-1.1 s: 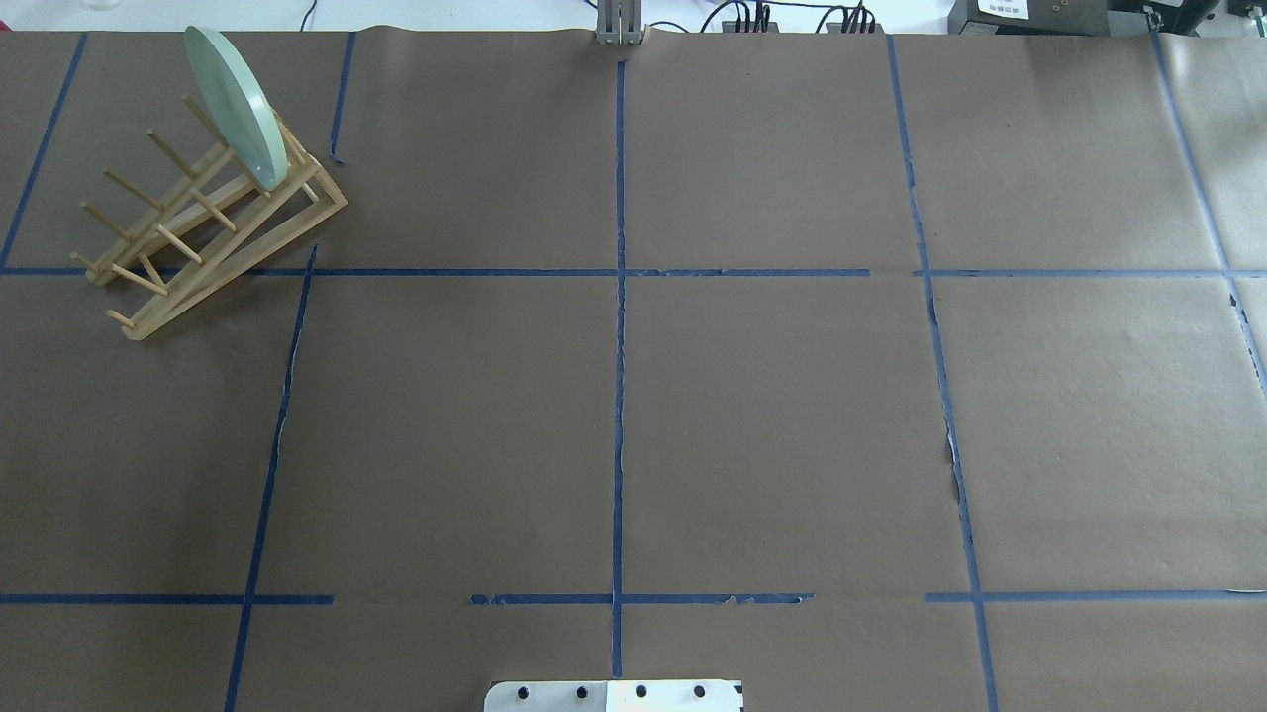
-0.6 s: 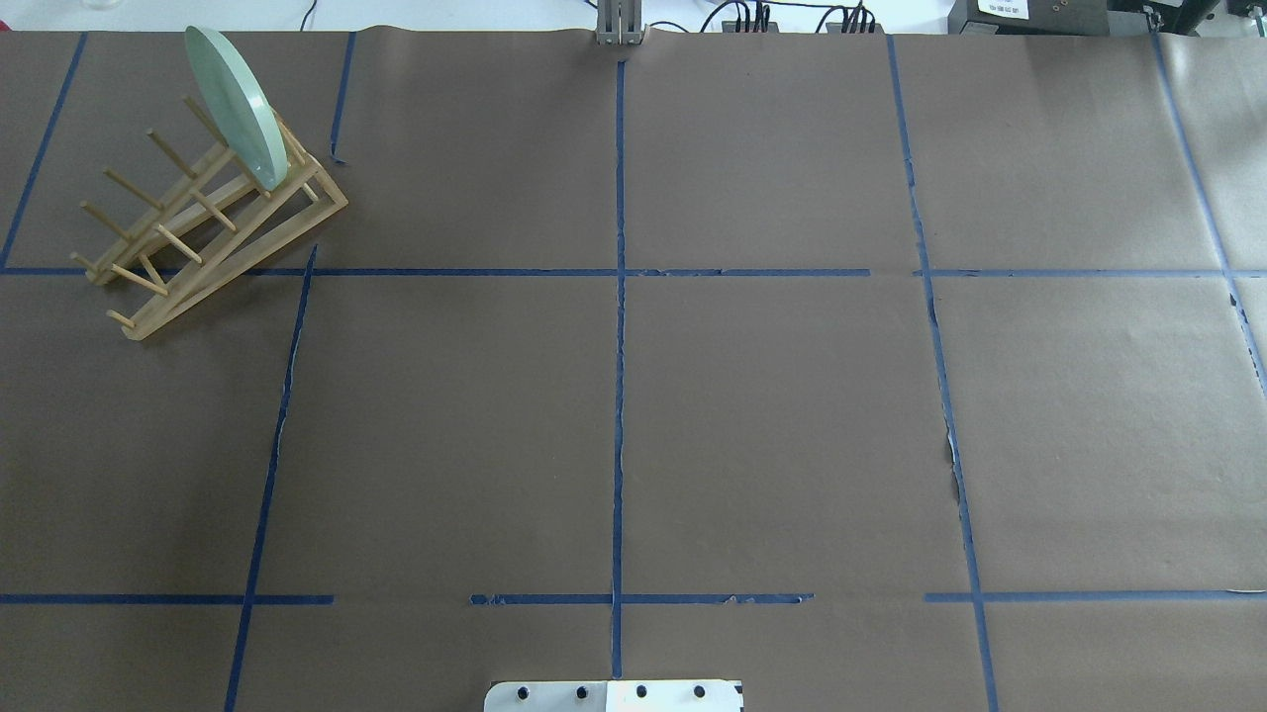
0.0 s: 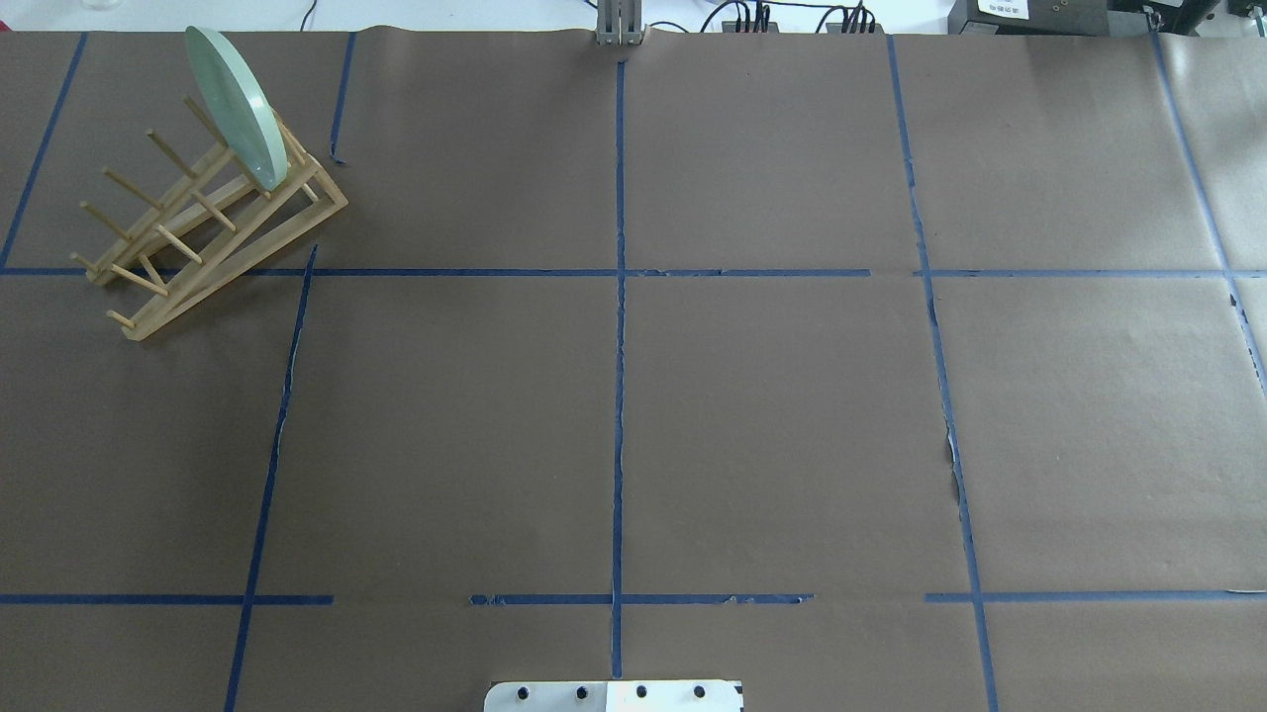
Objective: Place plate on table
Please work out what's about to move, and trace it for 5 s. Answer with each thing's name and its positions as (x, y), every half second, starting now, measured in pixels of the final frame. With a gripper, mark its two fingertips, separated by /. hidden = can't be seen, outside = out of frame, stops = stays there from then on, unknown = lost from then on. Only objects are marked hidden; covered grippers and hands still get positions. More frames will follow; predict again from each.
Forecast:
pale green plate: (236, 107) (236, 107) (236, 107) (236, 107) (236, 107) (233, 100) (225, 65) (258, 31) (337, 196) (415, 361) (433, 418)
black gripper: outside outside (107, 75)/(103, 67) (145, 70)/(142, 62) (193, 64)/(191, 54) (207, 27)/(223, 11) (196, 2)/(210, 0) outside outside (481, 348)/(481, 358) (485, 381)/(485, 392)

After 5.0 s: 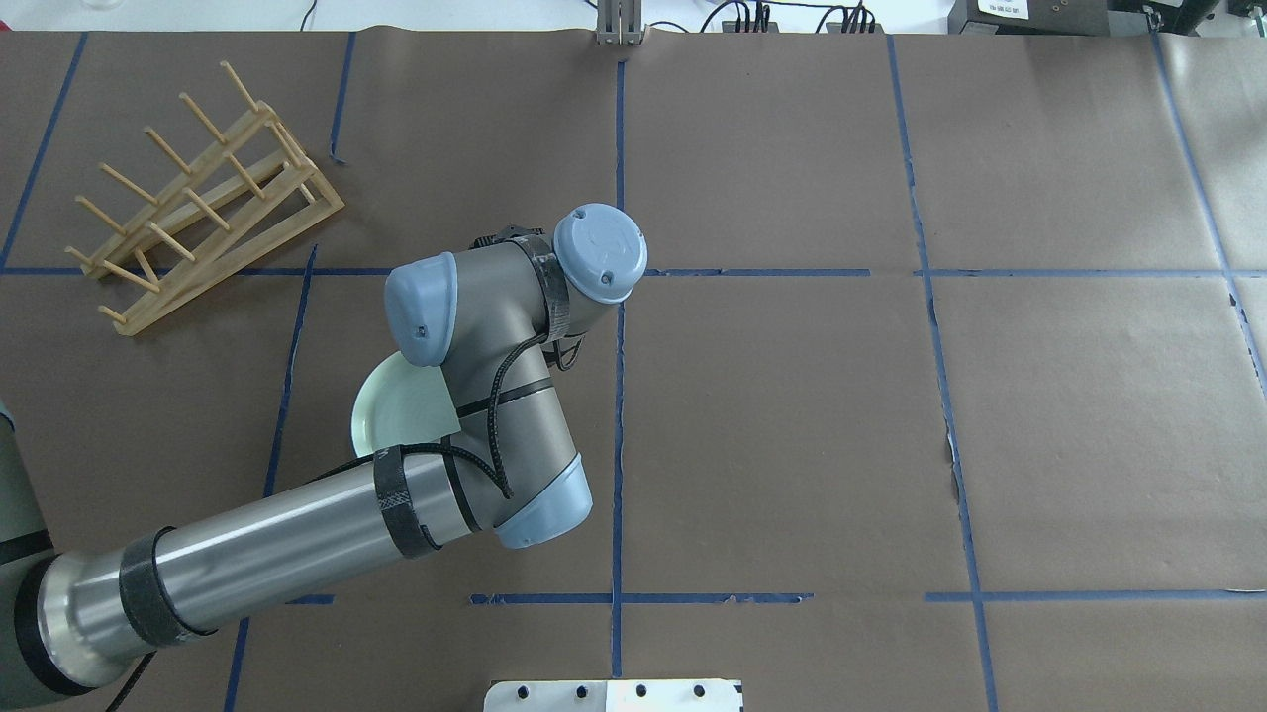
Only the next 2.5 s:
black gripper: (489, 386)/(489, 396) (432, 319)/(437, 340) outside outside outside outside

